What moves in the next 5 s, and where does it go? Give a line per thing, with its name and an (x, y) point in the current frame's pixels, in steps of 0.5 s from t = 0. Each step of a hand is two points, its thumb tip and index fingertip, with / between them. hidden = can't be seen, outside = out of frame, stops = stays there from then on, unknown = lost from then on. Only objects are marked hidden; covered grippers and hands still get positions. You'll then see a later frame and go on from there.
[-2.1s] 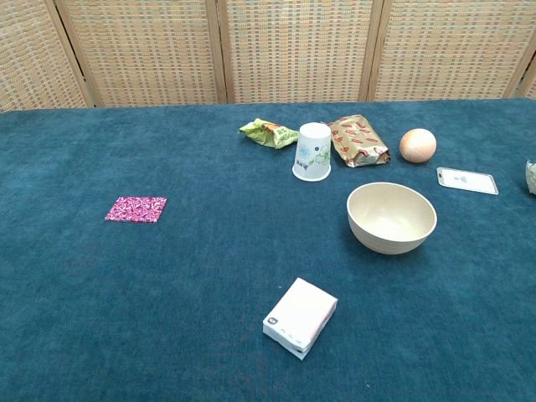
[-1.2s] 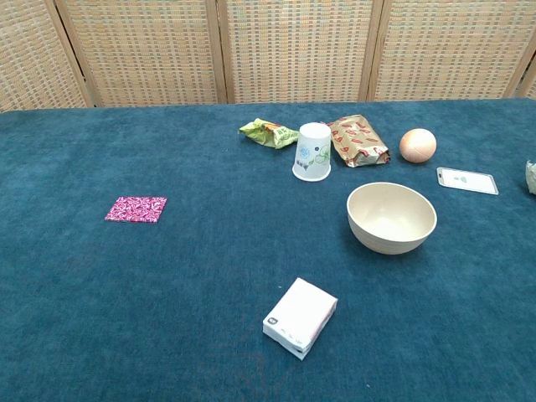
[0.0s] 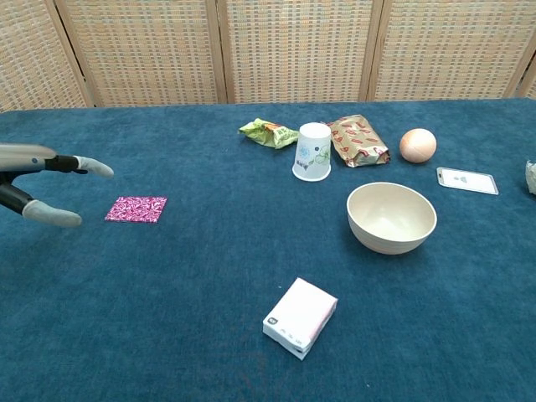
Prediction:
pink patterned playing card: (137, 209) (137, 209) (137, 209) (137, 214) (122, 228) (115, 242) stops
pink patterned playing card: hidden hidden hidden hidden (130, 214) (129, 214) (129, 214) (129, 214) (127, 215) (110, 216) (83, 220)
five-fingered robot hand: (80, 221)/(111, 174) (125, 234)/(149, 193) (141, 244)/(160, 204) (138, 257)/(162, 216) (116, 279)/(148, 230) (98, 295)/(139, 240) (102, 284)/(140, 229) (126, 256)/(153, 210) (134, 261)/(158, 216) (111, 264)/(137, 219) (70, 272)/(101, 223)

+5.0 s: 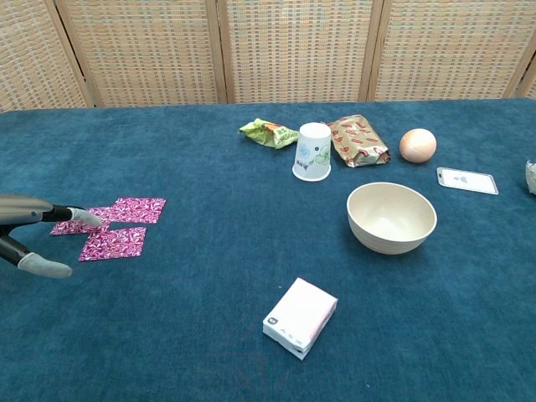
pink patterned playing card: (83, 220) (83, 220) (77, 221) (71, 221) stops
five-fingered robot hand: (70, 272)/(101, 223) (65, 267)/(96, 220) (72, 268)/(101, 220) (63, 260)/(94, 210) (54, 229)/(87, 177) (75, 207)/(104, 165) (111, 210)/(129, 178) (124, 220)/(140, 186) (130, 224)/(143, 193) stops

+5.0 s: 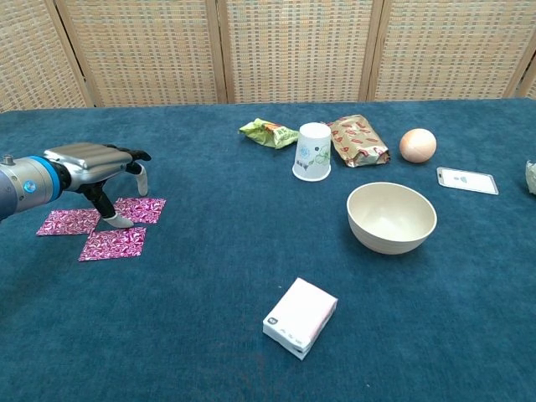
pink patterned playing card: (136, 210) (136, 210) (136, 210) (135, 211) (129, 207) (111, 210) (104, 226) (111, 239) (112, 244) stops
five-fingered robot hand: (132, 224)/(143, 194) (133, 225)/(144, 196) (133, 225)/(143, 198) (132, 225)/(142, 199) (126, 221)/(136, 195) (111, 224)/(120, 197) (102, 242)/(113, 213) (106, 255)/(119, 224) (95, 251)/(118, 206) (81, 238)/(108, 190) (73, 233)/(90, 200)

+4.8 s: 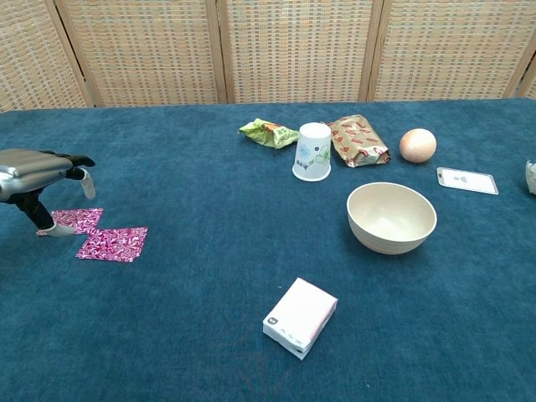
pink patterned playing card: (70, 222) (70, 222) (70, 222) (70, 222) (70, 222) (70, 223) (71, 222) (76, 210) (95, 226) (108, 236) (110, 237)
five-fingered robot hand: (73, 231)/(90, 198) (74, 235)/(90, 203) (75, 237)/(90, 204) (75, 238)/(90, 206) (75, 238)/(90, 209) (75, 237)/(90, 209) (75, 236)/(90, 209) (78, 224)/(94, 197) (97, 239)/(112, 213) (104, 249)/(136, 197) (67, 230)/(102, 161)

